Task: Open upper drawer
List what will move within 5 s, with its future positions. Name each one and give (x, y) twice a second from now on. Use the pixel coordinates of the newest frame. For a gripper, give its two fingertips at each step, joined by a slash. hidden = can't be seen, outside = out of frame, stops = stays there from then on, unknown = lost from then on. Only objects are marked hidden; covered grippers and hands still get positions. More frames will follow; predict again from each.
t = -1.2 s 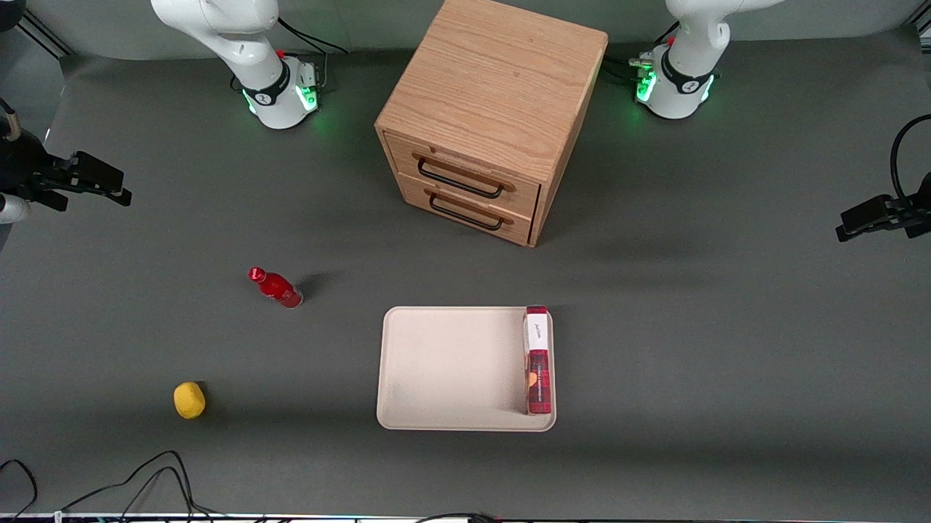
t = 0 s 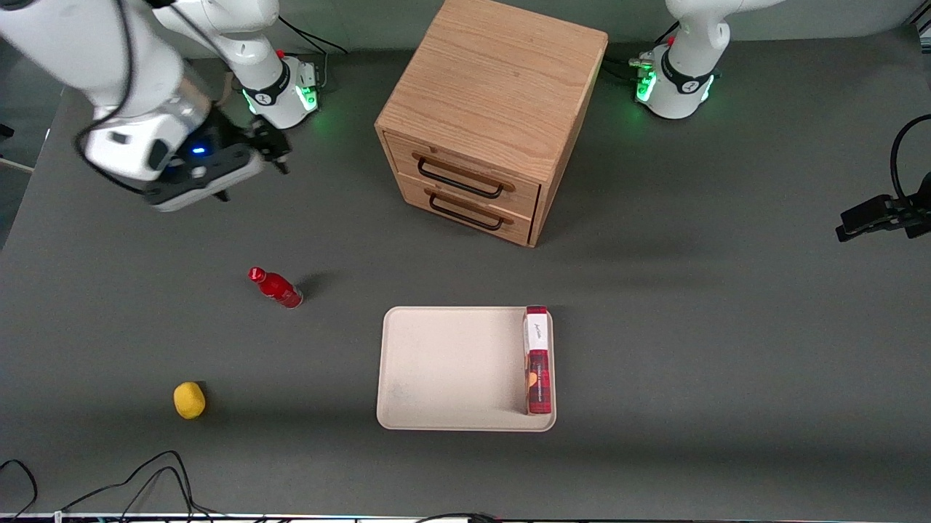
wooden upper drawer with black handle: (487, 118) (487, 118) (487, 118) (487, 118) (487, 118) (487, 118) (486, 121) (484, 126) (478, 139) (470, 155) (463, 172)
gripper: (229, 196)/(283, 170) (354, 176)/(397, 137) (406, 180)/(436, 135) (419, 199)/(442, 154) (432, 215)/(451, 172) (436, 220)/(454, 178) (442, 226)/(460, 184) (442, 238)/(458, 196) (432, 251)/(449, 208) (422, 270)/(440, 227) (410, 287)/(428, 244)

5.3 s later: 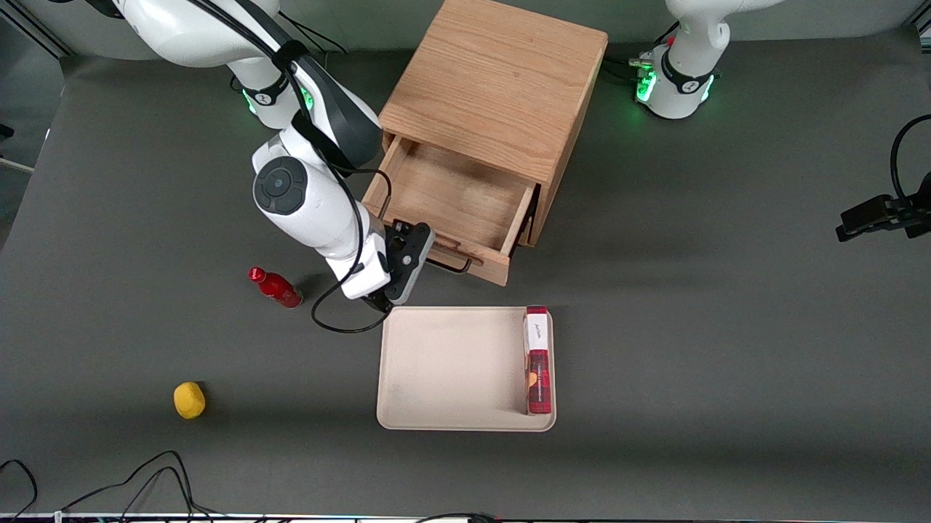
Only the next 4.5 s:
wooden upper drawer with black handle: (458, 183) (451, 198) (445, 211) (441, 220) (438, 227) stops
gripper: (401, 301)/(421, 258) (391, 318)/(412, 275) (382, 333)/(405, 290) (380, 344)/(403, 301) (375, 352)/(399, 309) (371, 355)/(397, 312) (370, 358)/(398, 312) (264, 350)/(311, 304) (138, 249)/(191, 224) (125, 212)/(179, 210)

